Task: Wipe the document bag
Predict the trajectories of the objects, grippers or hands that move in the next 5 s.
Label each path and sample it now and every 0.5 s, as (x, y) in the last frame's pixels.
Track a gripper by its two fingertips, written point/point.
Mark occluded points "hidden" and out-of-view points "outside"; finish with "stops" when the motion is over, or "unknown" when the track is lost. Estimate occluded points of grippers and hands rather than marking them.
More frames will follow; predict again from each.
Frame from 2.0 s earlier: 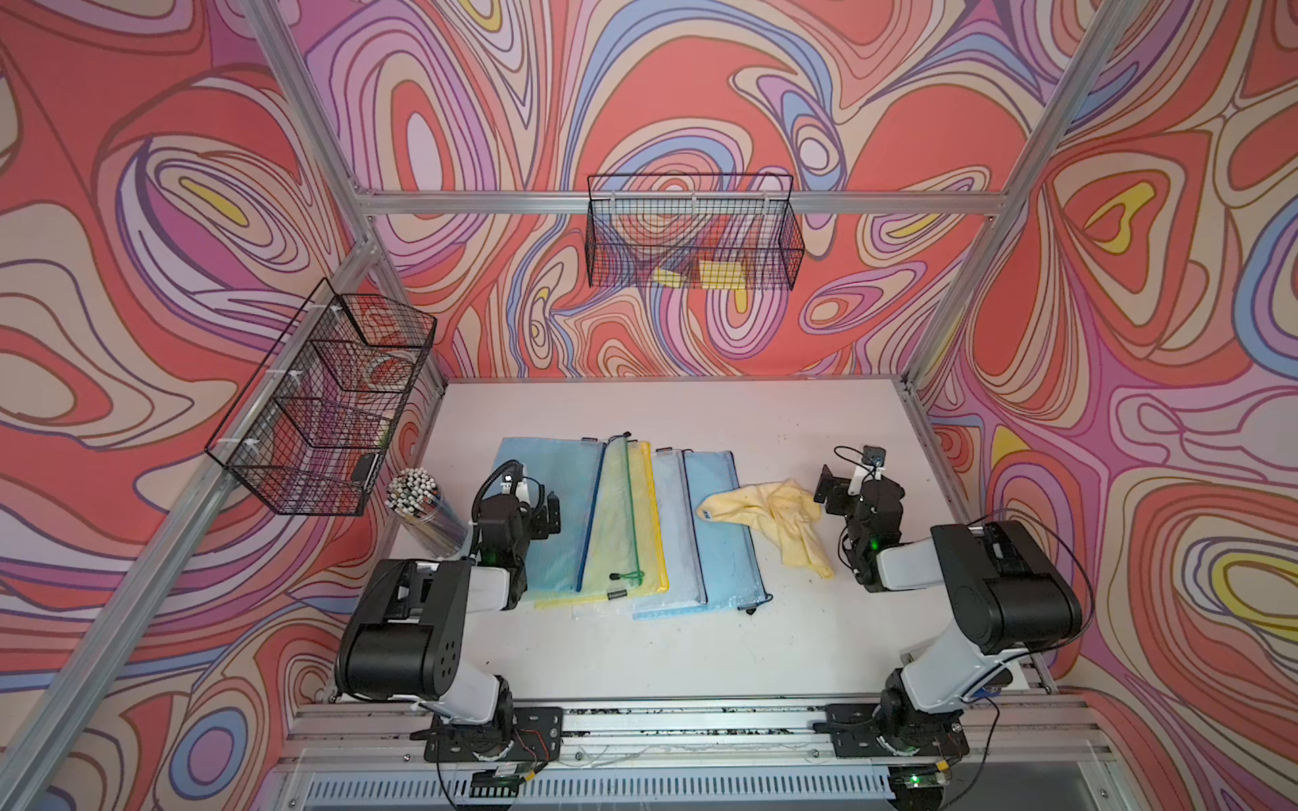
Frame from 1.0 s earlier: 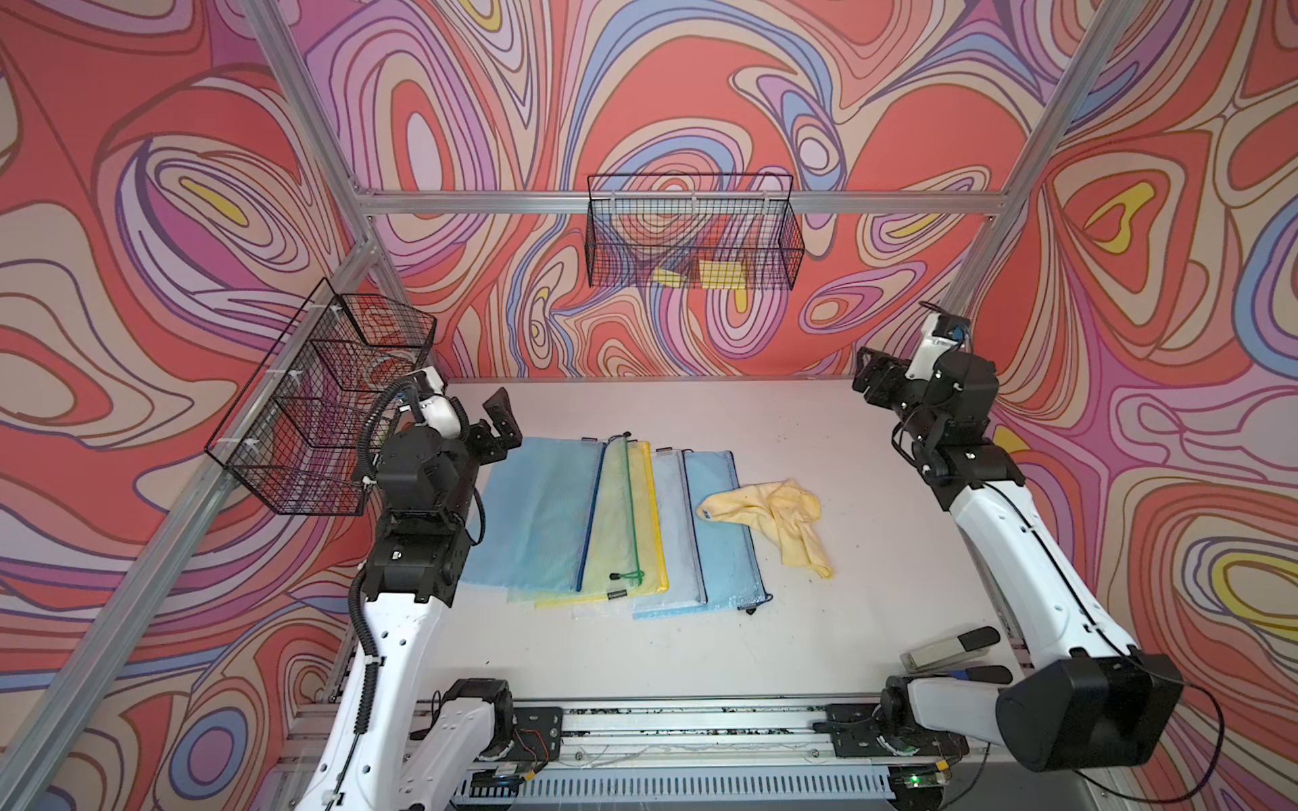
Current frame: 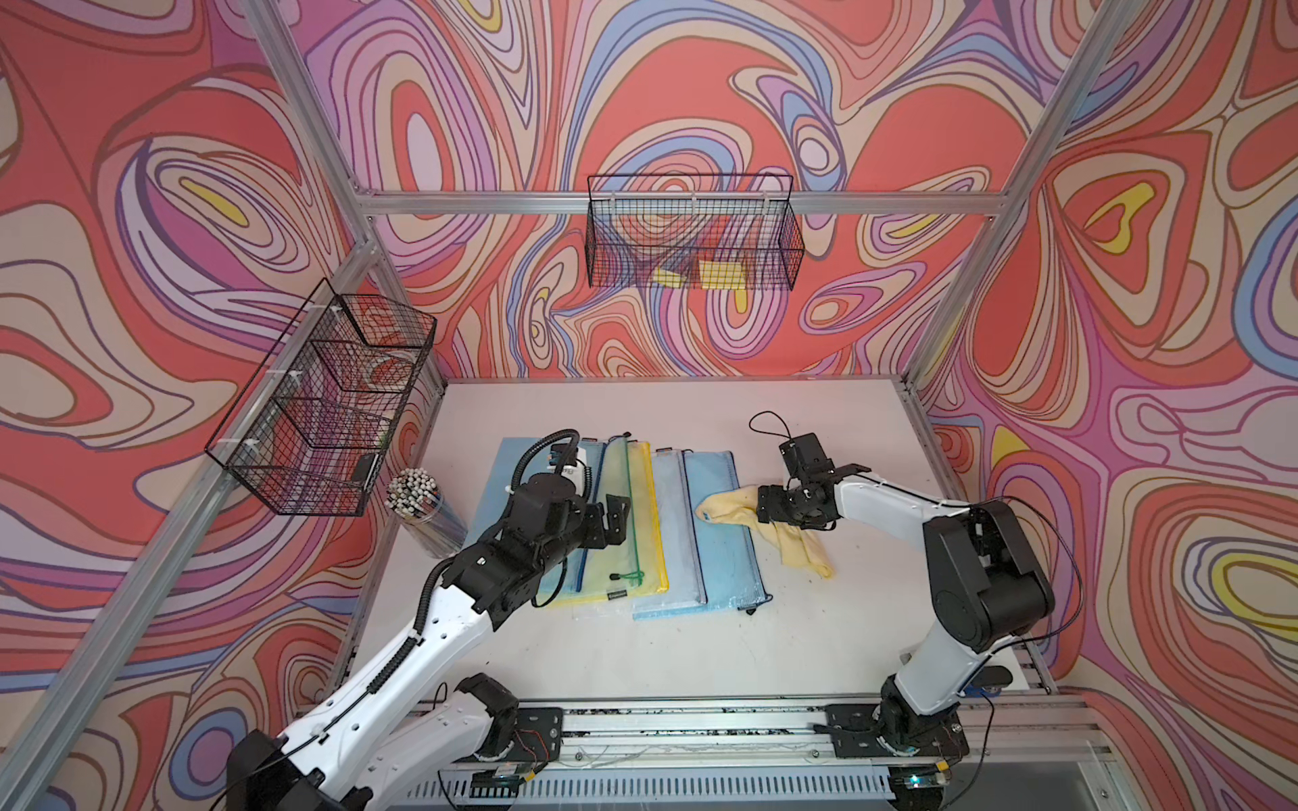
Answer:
yellow cloth: (775, 517) (810, 487) (861, 477) (906, 494) (927, 504) (939, 508) (961, 510) (927, 500) (824, 517) (752, 540) (746, 511)
blue document bag: (696, 533) (696, 533) (696, 533) (696, 533) (696, 533) (696, 532) (763, 523) (765, 553) (742, 574) stops
robot's left gripper: (583, 500)/(629, 502) (635, 498)/(681, 506) (696, 502)/(738, 512) (739, 538)/(774, 548) (737, 550)/(764, 557) (751, 557)/(751, 557) (793, 532)/(793, 532) (768, 502)/(768, 502) (673, 586)/(673, 586) stops
robot's right gripper: (758, 512)/(795, 515) (780, 520)/(782, 520) (893, 439)/(895, 440) (932, 474)/(934, 474) (949, 481)/(951, 481) (962, 485)/(964, 486) (980, 485)/(982, 485) (962, 480)/(964, 481) (825, 491)/(826, 491) (746, 526)/(747, 526) (734, 501)/(736, 502)

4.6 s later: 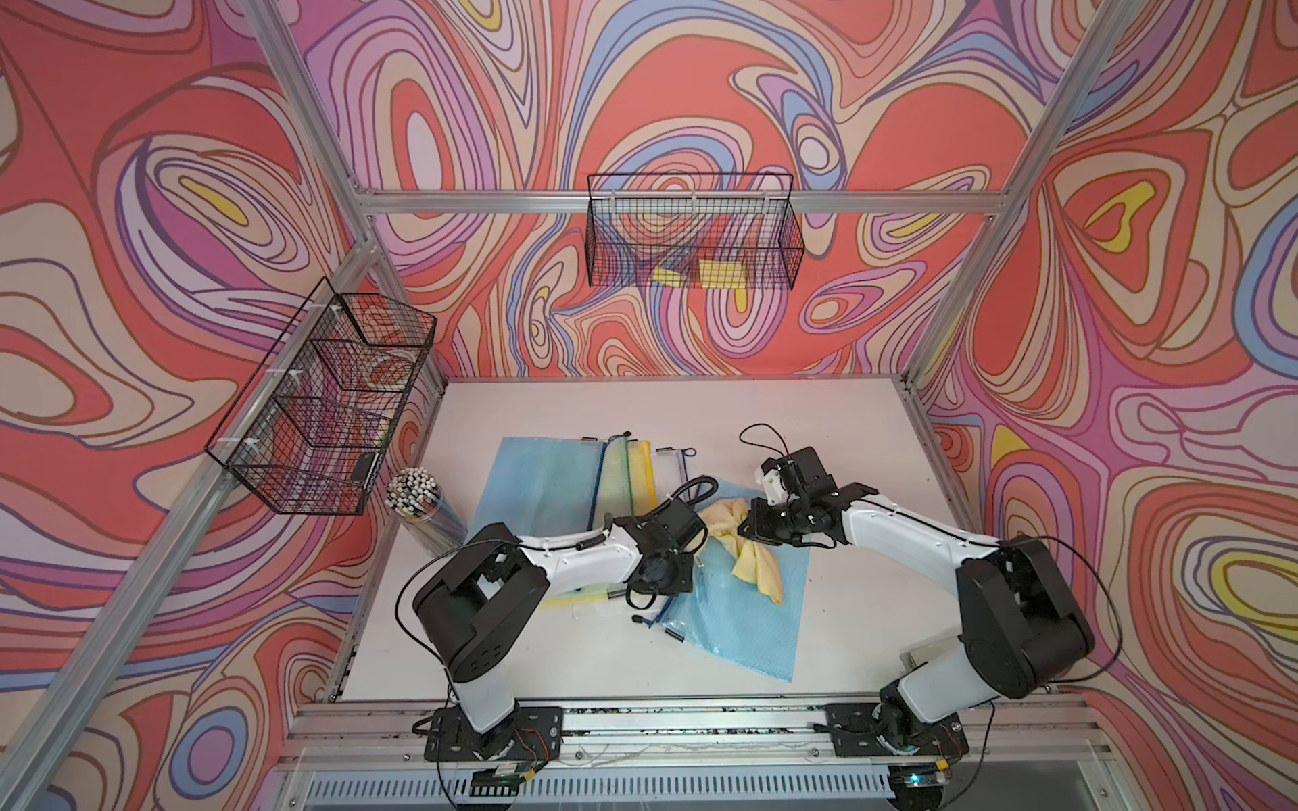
yellow cloth: (744, 543) (746, 499) (736, 535) (743, 494) (732, 539) (748, 548) (775, 532) (745, 565) (754, 560) (743, 566) (788, 561)
blue document bag: (738, 574) (744, 570) (744, 570) (746, 568) (748, 566) (752, 564) (750, 563) (749, 558) (751, 538) (747, 527) (740, 525)
robot's left gripper: (678, 586)/(678, 586) (680, 585)/(680, 585) (681, 585)/(681, 585) (682, 583)/(682, 583) (685, 580)/(685, 580) (690, 574)/(690, 574) (689, 574)/(689, 574) (690, 565)/(690, 565) (696, 556)/(696, 556) stops
robot's right gripper: (740, 532)/(741, 532) (751, 487)/(752, 487) (710, 529)/(711, 529) (725, 494)/(726, 494) (722, 517)/(723, 517) (753, 540)/(754, 540) (757, 532)/(758, 533) (742, 562)/(743, 563) (776, 535)/(777, 536) (708, 558)/(709, 558) (757, 563)/(757, 564)

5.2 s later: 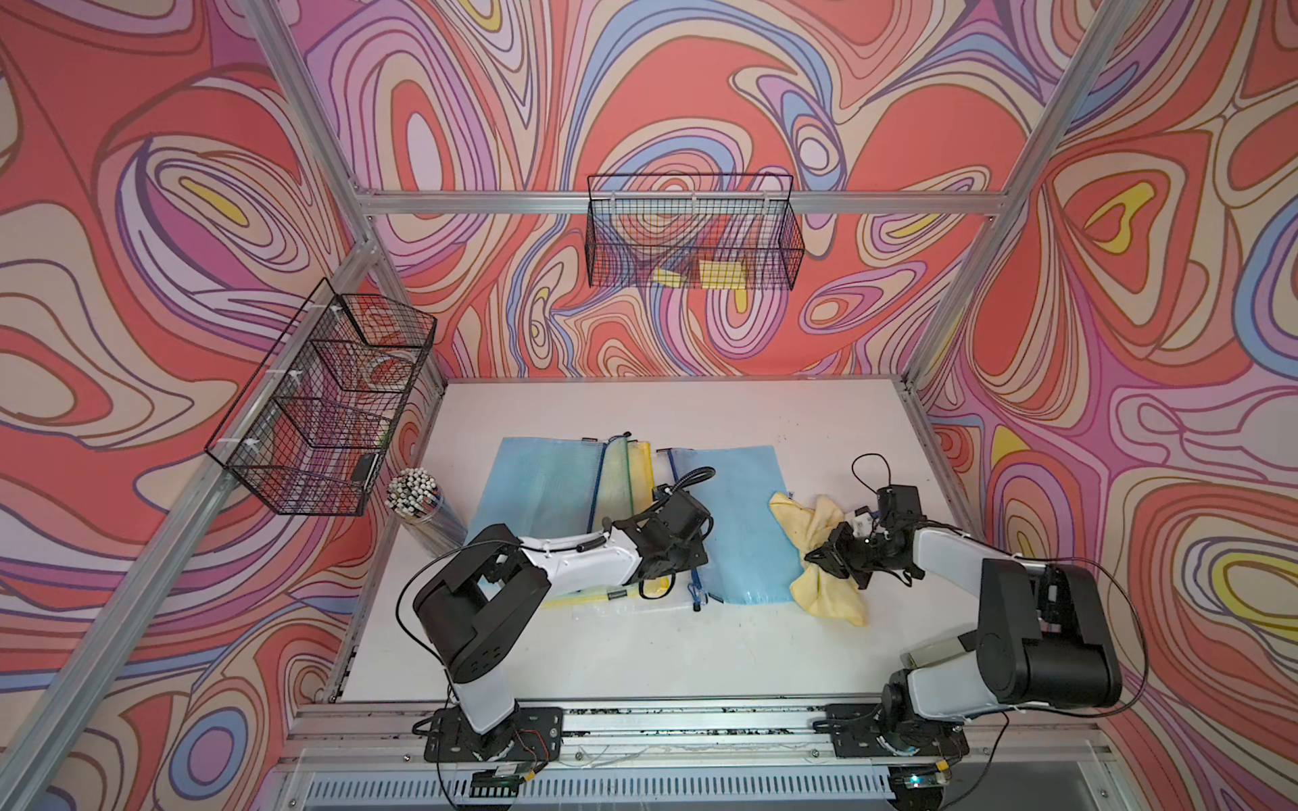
yellow cloth: (819, 556) (782, 563) (765, 564) (780, 540) (767, 499) (830, 509) (845, 525) (873, 527) (879, 518) (843, 525) (796, 544)
blue document bag: (738, 525) (739, 525) (739, 525) (738, 525) (742, 526) (673, 494) (607, 480) (699, 535) (728, 543) stops
robot's left gripper: (694, 551)/(694, 551) (694, 551)/(694, 551) (694, 552)/(694, 552) (696, 553)/(696, 553) (695, 555)/(695, 555) (652, 509)/(652, 509) (658, 482)/(658, 482) (765, 559)/(765, 559) (769, 563)/(796, 575) (664, 576)/(691, 579) (641, 608)/(665, 605)
robot's right gripper: (806, 559)/(806, 560) (731, 563)/(732, 564) (744, 560)/(745, 561) (746, 519)/(747, 520) (728, 480)/(729, 481) (828, 489)/(829, 489) (831, 504)/(832, 505) (883, 491)/(884, 492) (890, 491)/(892, 492) (794, 491)/(795, 491) (772, 545)/(773, 546)

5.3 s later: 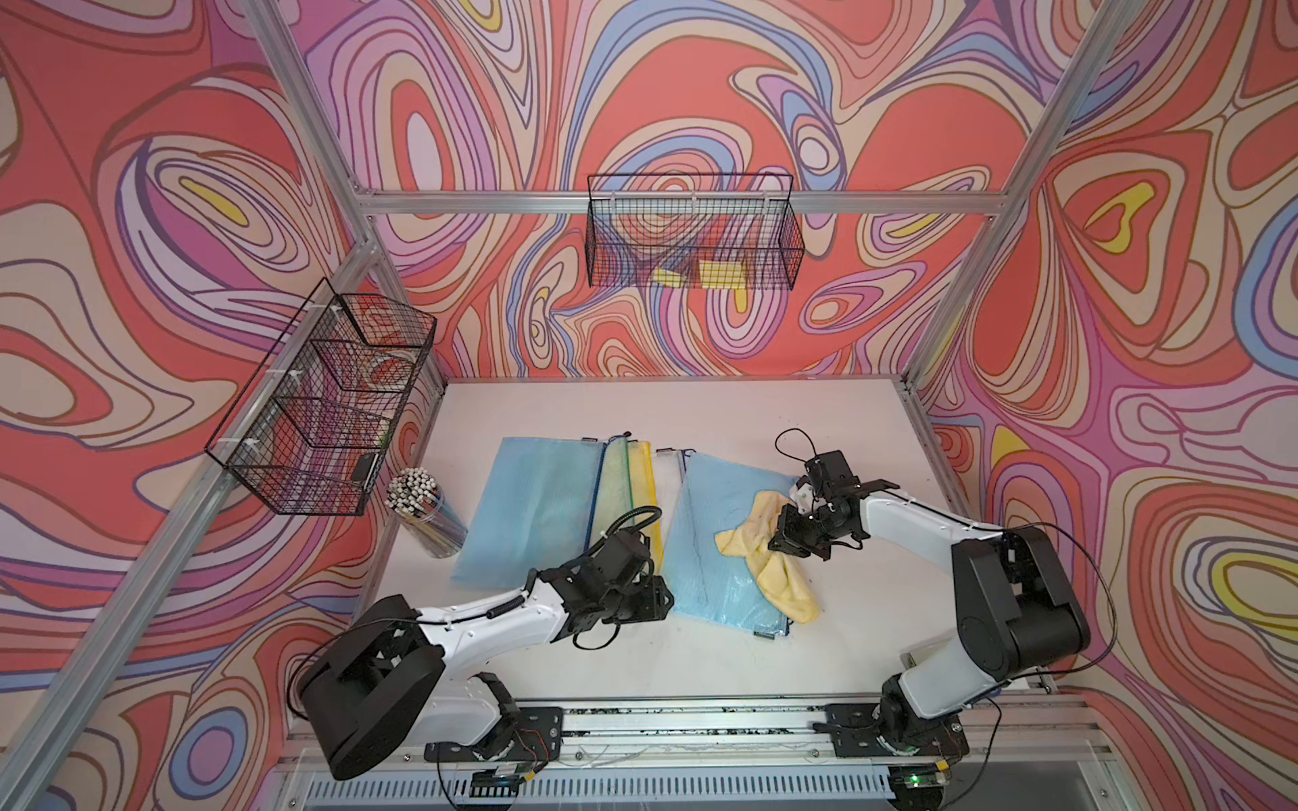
yellow cloth: (771, 554) (759, 550) (747, 546) (714, 547) (722, 576) (799, 580) (764, 587) (764, 585) (704, 556) (793, 537) (730, 531)
robot's left gripper: (649, 605)/(673, 602) (655, 604)/(674, 601) (663, 603)/(663, 603) (670, 593)/(670, 593) stops
robot's right gripper: (770, 547)/(771, 548) (770, 547)/(771, 548) (770, 547)/(771, 548) (699, 536)/(701, 536) (704, 580)/(705, 580) (772, 583)/(773, 583) (690, 582)/(692, 583) (770, 598)/(771, 599) (676, 548)/(677, 548) (764, 527)/(765, 528) (700, 526)/(701, 526)

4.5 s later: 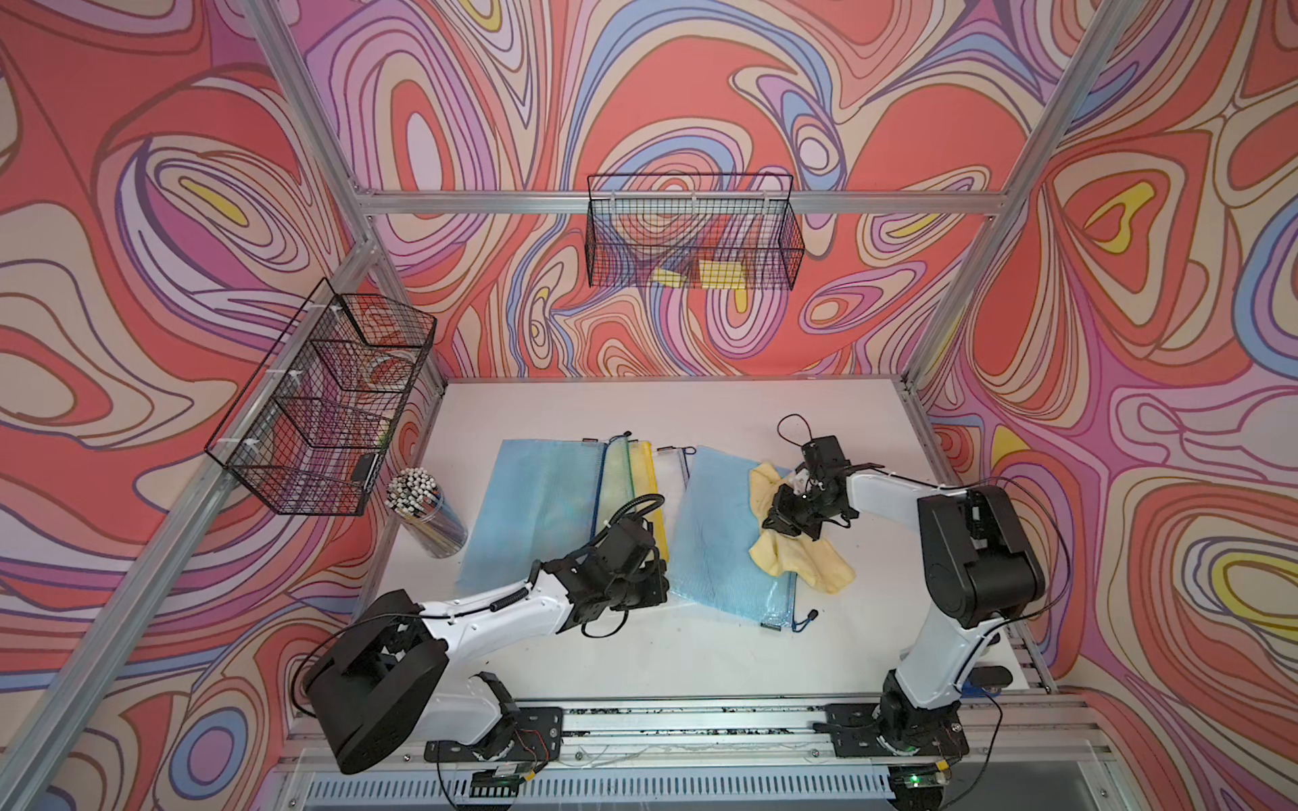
yellow cloth: (793, 537) (730, 531) (791, 511) (808, 504) (797, 505) (785, 507) (741, 534) (785, 528) (739, 540) (759, 535) (801, 527)
robot's right gripper: (764, 527)/(765, 528) (700, 526)/(701, 526) (741, 496)/(741, 497) (747, 492)/(748, 493) (710, 480)/(711, 481) (788, 482)/(789, 482) (705, 554)/(706, 555) (798, 505)/(799, 506) (715, 542)/(716, 542) (803, 524)/(804, 525) (710, 550)/(711, 550)

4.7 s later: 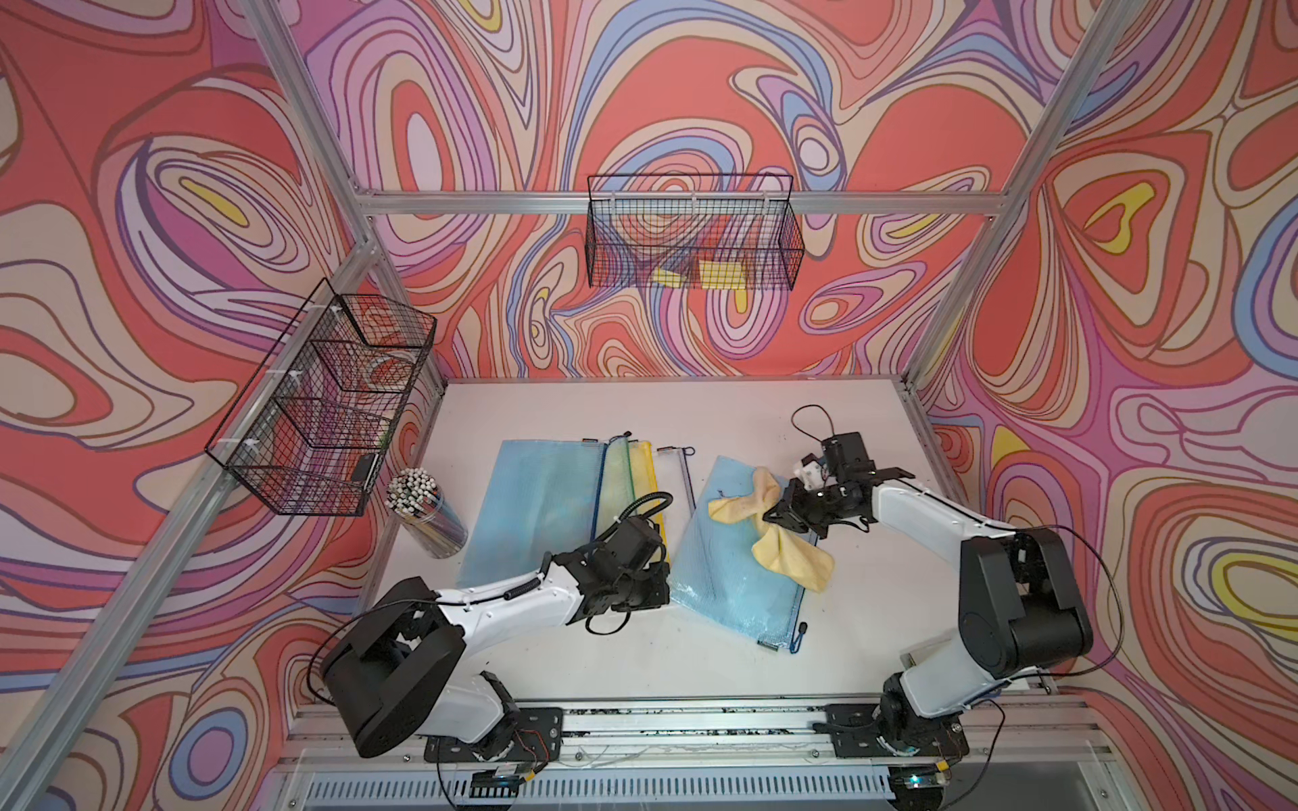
yellow cloth: (777, 531) (817, 524) (858, 517) (881, 489) (898, 509) (887, 511) (879, 515) (876, 518) (876, 520) stops
blue document bag: (744, 551) (758, 545) (771, 539) (820, 512) (858, 503) stops
clear document bag: (639, 529) (641, 528) (643, 527) (643, 527) (643, 527) (643, 527) (643, 527) (643, 527) (649, 528) (696, 535) (742, 543)
yellow document bag: (604, 521) (604, 521) (604, 521) (604, 521) (604, 521) (604, 521) (604, 521) (604, 521) (610, 523) (630, 529) (647, 535)
green document bag: (578, 517) (578, 517) (578, 517) (578, 517) (578, 517) (578, 517) (578, 517) (578, 517) (584, 518) (604, 523) (623, 529)
light blue document bag: (535, 515) (535, 515) (535, 515) (535, 515) (535, 515) (535, 515) (535, 515) (535, 515) (541, 517) (562, 521) (580, 523)
robot's left gripper: (668, 591)/(668, 591) (672, 589)/(672, 589) (695, 564)/(695, 564) (779, 520)/(779, 520) (806, 556)/(815, 557) (731, 498)/(772, 502) (687, 536)/(715, 540) (690, 543)/(713, 547) (704, 546)/(704, 546) (737, 531)/(737, 531) (762, 506)/(762, 506)
robot's right gripper: (765, 519)/(766, 520) (724, 551)/(725, 551) (846, 495)/(847, 496) (907, 453)/(908, 454) (909, 471)/(910, 472) (893, 478)/(894, 479) (888, 480)/(889, 481) (887, 482)/(888, 483) (888, 484)/(888, 485) stops

